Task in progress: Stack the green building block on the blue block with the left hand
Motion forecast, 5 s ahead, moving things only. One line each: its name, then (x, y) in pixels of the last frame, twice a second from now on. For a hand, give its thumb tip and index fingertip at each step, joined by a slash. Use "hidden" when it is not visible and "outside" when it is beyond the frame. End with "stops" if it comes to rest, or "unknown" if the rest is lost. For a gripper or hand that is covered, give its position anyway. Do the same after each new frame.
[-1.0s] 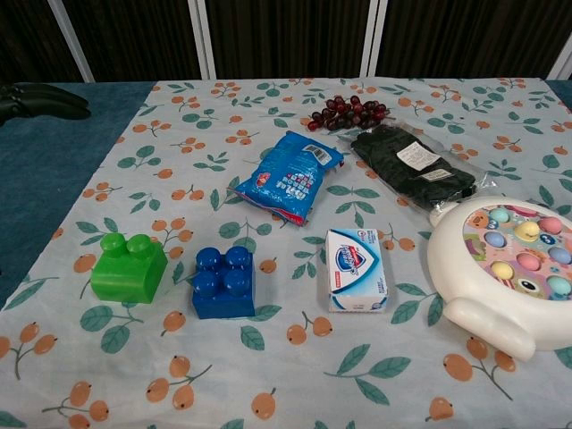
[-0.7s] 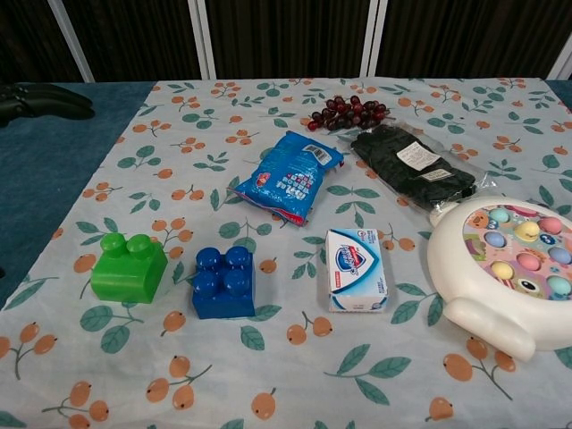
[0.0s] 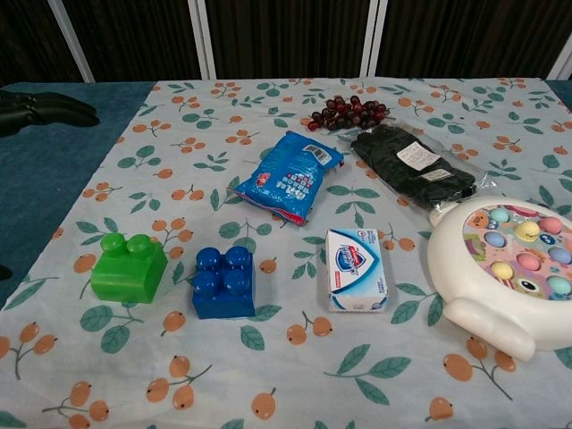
green building block: (129, 269) (129, 269) (129, 269) (129, 269) (132, 268) (140, 265) (139, 235) (174, 203) (207, 211) (218, 225) (219, 234)
left robot hand: (11, 274)/(98, 122) (28, 253)/(108, 136) (67, 274)/(139, 195) (88, 290)/(149, 226) (109, 293)/(157, 240) (127, 292)/(168, 242) (130, 265)/(169, 212) (169, 233)/(202, 177) (205, 241)/(232, 185) (218, 254)/(242, 195) (219, 263)/(241, 204)

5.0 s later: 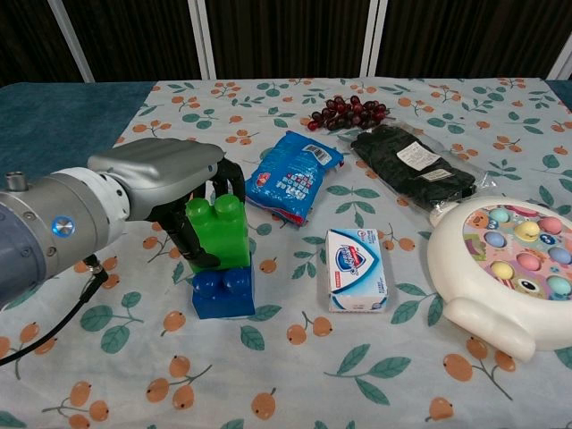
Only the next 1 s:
left robot hand: (219, 263)/(241, 204) (217, 272)/(240, 214) (203, 272)/(252, 166)

